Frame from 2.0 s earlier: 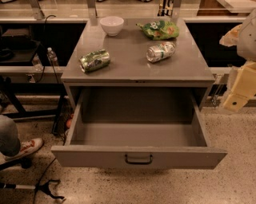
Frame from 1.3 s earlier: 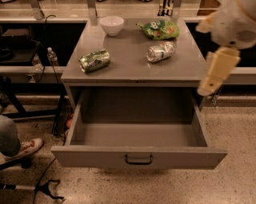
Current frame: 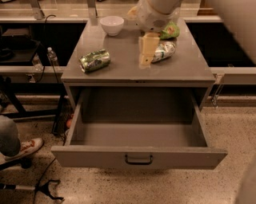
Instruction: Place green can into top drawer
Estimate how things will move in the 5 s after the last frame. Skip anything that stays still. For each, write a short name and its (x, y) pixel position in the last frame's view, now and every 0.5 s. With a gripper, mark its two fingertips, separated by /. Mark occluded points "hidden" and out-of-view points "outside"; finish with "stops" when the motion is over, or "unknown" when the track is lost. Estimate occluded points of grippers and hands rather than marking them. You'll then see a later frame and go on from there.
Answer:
green can: (95, 61) (95, 61) (95, 61) (95, 61) (95, 61) (97, 62) (100, 63) (108, 63) (118, 62) (127, 67) (136, 85)
robot gripper: (144, 67)/(142, 57) (132, 67)/(128, 57) (122, 68)/(116, 57) (113, 70)/(106, 57) (108, 72)/(101, 59) (105, 74)/(98, 61) (102, 76)/(96, 63) (105, 74)/(101, 63) (113, 73)/(109, 63) (120, 78)/(117, 68) (126, 95)/(124, 84)

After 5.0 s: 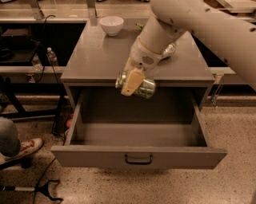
green can: (136, 85) (138, 90) (136, 95) (134, 106) (131, 114) (129, 119) (128, 124) (126, 126) (124, 128) (123, 129) (122, 129)
robot gripper: (126, 95)/(124, 84) (128, 100)/(126, 89) (126, 104)/(125, 94) (122, 114)/(122, 104) (119, 121)/(120, 110) (117, 125)/(118, 115) (116, 129)/(118, 119) (115, 132)/(117, 122) (113, 133)/(115, 123) (111, 135)/(114, 124) (110, 137)/(114, 124)

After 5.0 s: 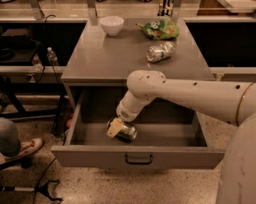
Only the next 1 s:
robot gripper: (110, 137)/(114, 124) (114, 137)/(120, 120) (130, 128)/(133, 118)

